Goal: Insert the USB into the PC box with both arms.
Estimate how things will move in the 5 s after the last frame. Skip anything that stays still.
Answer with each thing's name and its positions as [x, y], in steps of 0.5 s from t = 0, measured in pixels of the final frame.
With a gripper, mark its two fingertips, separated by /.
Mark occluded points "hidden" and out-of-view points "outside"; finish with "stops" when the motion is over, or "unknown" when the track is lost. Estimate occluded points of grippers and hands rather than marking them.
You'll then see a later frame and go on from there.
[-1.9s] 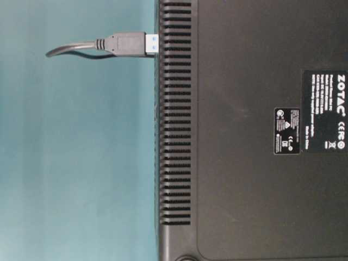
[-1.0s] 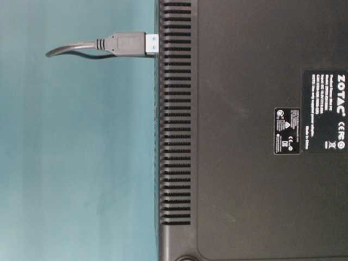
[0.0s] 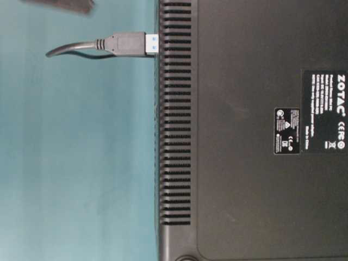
black USB cable plug: [129, 44] [129, 44] [129, 44] [129, 44] [129, 44] [129, 44] [105, 57] [106, 98] [113, 107] [122, 110] [127, 114]
black robot gripper: [90, 8]/[91, 5] [83, 35]/[110, 41] [113, 48]/[130, 58] [116, 49]/[127, 57] [119, 49]/[127, 56] [124, 49]/[124, 53] [100, 62]/[100, 64] [101, 102]/[101, 103] [109, 111]/[107, 111] [117, 114]/[115, 114] [123, 118]/[121, 117]

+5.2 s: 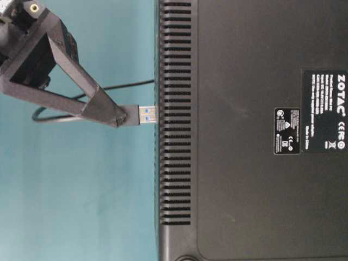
black USB cable plug: [127, 115] [127, 116] [137, 111] stops
black robot gripper: [124, 120]/[122, 119] [127, 121]/[124, 119] [138, 115]/[135, 114] [144, 116]/[141, 115] [149, 117]/[146, 116] [149, 117]/[147, 116] [126, 117]/[127, 114] [112, 119]/[112, 115] [109, 119]/[108, 118] [109, 118]/[108, 116] [109, 114]/[108, 113]

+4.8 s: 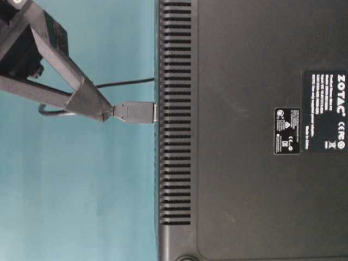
black robot gripper: [109, 115]/[108, 113] [109, 114]/[108, 113] [110, 116]/[109, 115] [110, 120]/[109, 118] [111, 121]/[110, 118] [111, 121]/[109, 119] [104, 120]/[106, 116] [90, 100]/[96, 96] [68, 58]/[73, 55] [39, 11]/[44, 8] outside

